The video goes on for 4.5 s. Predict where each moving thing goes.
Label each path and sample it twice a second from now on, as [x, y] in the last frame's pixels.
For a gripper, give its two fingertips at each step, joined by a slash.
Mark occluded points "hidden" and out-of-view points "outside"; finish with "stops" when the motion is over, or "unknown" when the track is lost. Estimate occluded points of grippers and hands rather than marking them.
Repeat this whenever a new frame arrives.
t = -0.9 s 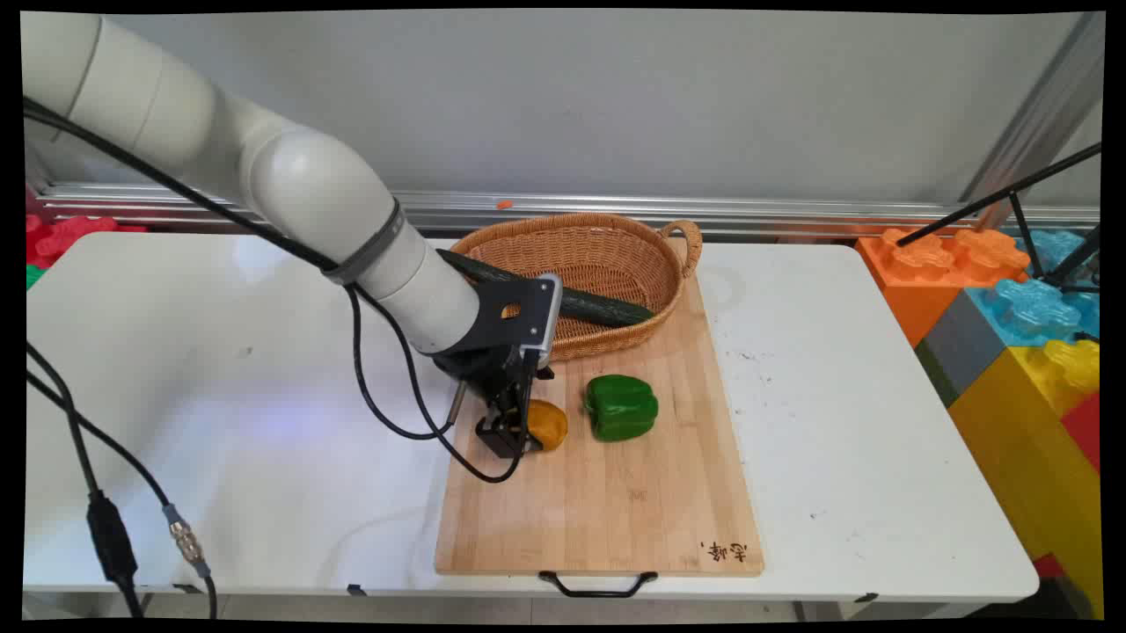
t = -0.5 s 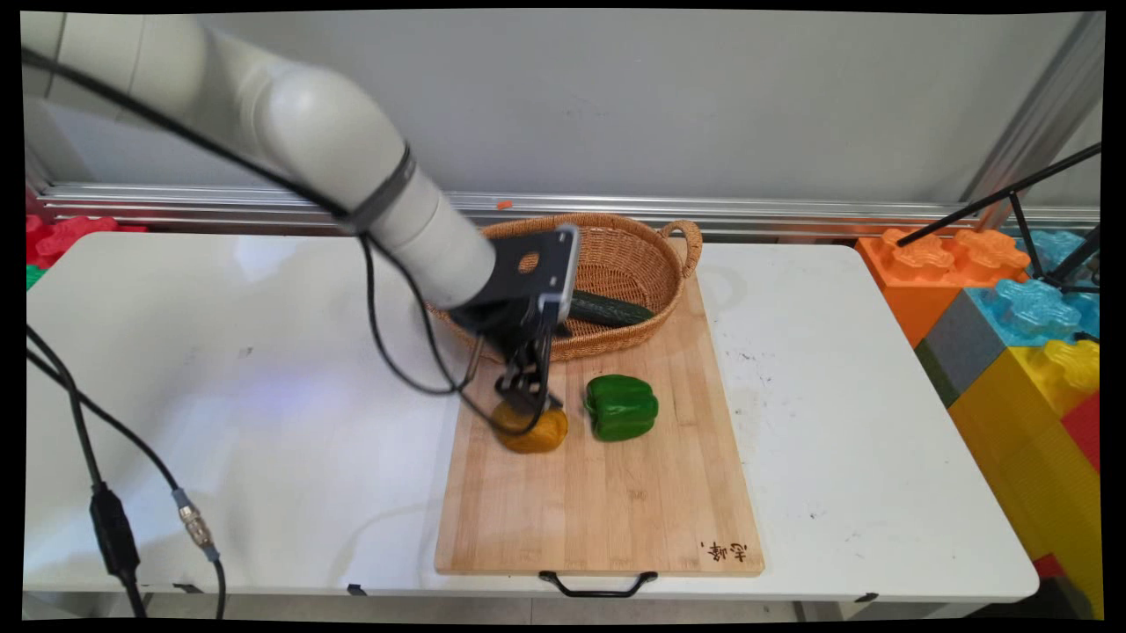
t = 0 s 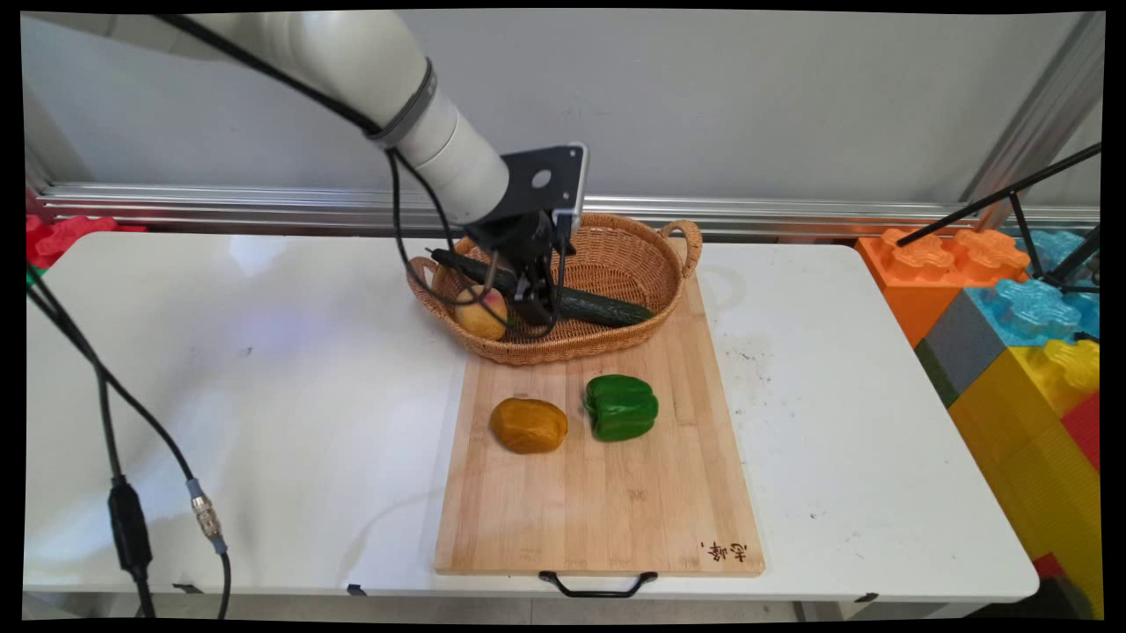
long dark green cucumber: [542, 294] [542, 294] [542, 293] [542, 289] [550, 271] [567, 262] [567, 344] [566, 435] [593, 477] [603, 486]
black robot gripper: [533, 324]/[547, 287] [533, 320]/[544, 283] [531, 316]/[539, 281] [530, 301]/[535, 280] [533, 285]/[538, 263] [541, 278]/[547, 254] [540, 359]/[546, 332] [552, 454]/[554, 425] [582, 498]/[582, 466] [594, 506]/[594, 474]

